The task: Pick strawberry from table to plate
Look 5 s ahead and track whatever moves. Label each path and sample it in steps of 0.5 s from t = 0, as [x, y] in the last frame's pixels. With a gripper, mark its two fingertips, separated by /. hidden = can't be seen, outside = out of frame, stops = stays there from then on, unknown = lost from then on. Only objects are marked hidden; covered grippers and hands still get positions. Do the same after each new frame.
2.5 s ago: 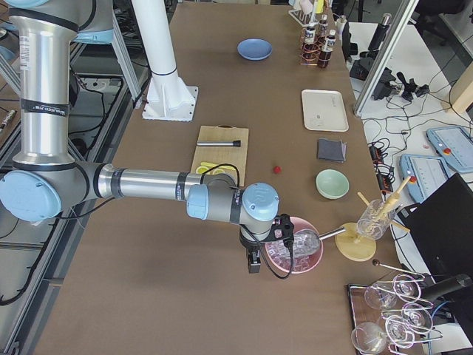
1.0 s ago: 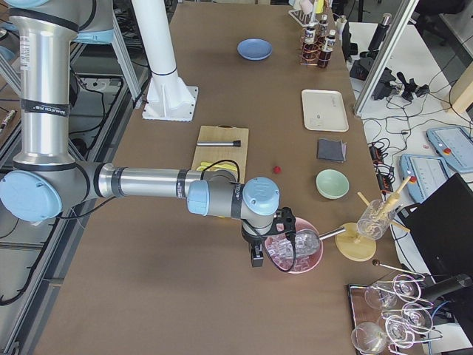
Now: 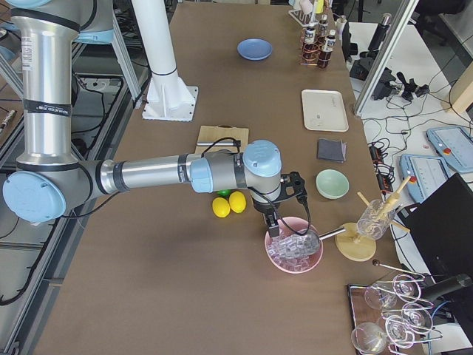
blue plate: [254, 49] [254, 49] [254, 49] [254, 49] [254, 49] [263, 50] [273, 51] [283, 52] [278, 74] [271, 91] [266, 103]
robot's left gripper: outside [280, 2]/[277, 6] [270, 23]/[268, 27] [264, 37]/[261, 40] [260, 39]/[257, 43] [259, 43]/[257, 44] [268, 41]/[268, 41] [284, 42]/[284, 43] [279, 66]/[279, 66] [273, 86]/[273, 86] [269, 92]/[269, 92]
robot's right gripper: [263, 209]/[271, 234] [270, 195]/[274, 219] [270, 185]/[272, 207] [267, 186]/[270, 207] stops

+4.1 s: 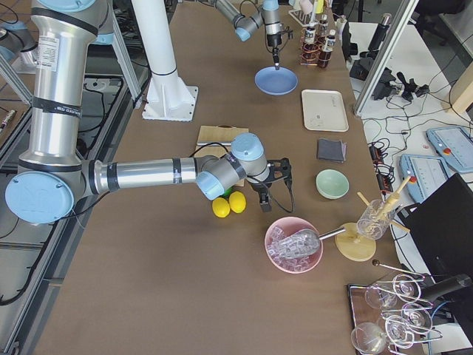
blue plate: [276, 81] [270, 94] [266, 103] stops
robot's left gripper: [276, 73]/[276, 73] [272, 89]/[272, 89] [268, 93]/[268, 93] [274, 81]/[273, 84] [282, 49]/[280, 53] [284, 23]/[281, 27] [280, 12]/[277, 16] stops
robot's right gripper: [266, 186]/[269, 208] [266, 186]/[269, 208] [266, 186]/[268, 208] [267, 185]/[270, 206] [275, 169]/[276, 188] [278, 154]/[278, 171] [275, 154]/[276, 170] [275, 160]/[276, 174] [275, 163]/[276, 174] stops

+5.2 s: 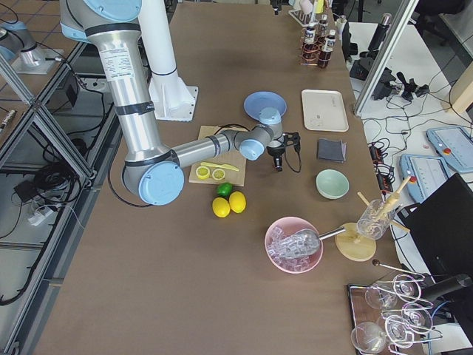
red strawberry: [279, 166] hidden hidden hidden hidden [264, 106] [264, 106] [264, 106] hidden hidden hidden
robot's left gripper: [280, 11]/[276, 15] [280, 11]/[276, 16] [279, 11]/[276, 15] [279, 1]/[275, 7] outside/[266, 3] outside/[263, 3] stops
robot's right gripper: [279, 165]/[280, 171] [281, 150]/[281, 155] [279, 121]/[278, 126] [269, 110]/[268, 115] [264, 107]/[263, 111] [265, 106]/[264, 110] [267, 107]/[265, 111] [268, 99]/[266, 111] [281, 100]/[278, 112] [293, 128]/[295, 143] [283, 185]/[291, 204]

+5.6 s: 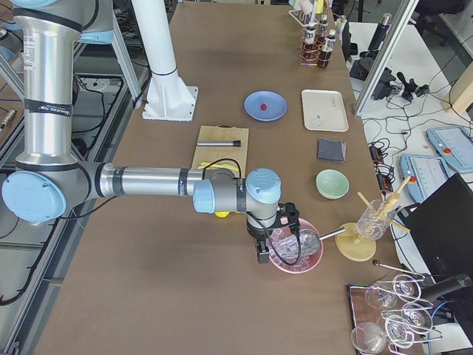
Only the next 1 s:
robot's right gripper: [258, 231]/[263, 256] [251, 241]/[254, 267] [249, 242]/[252, 268]

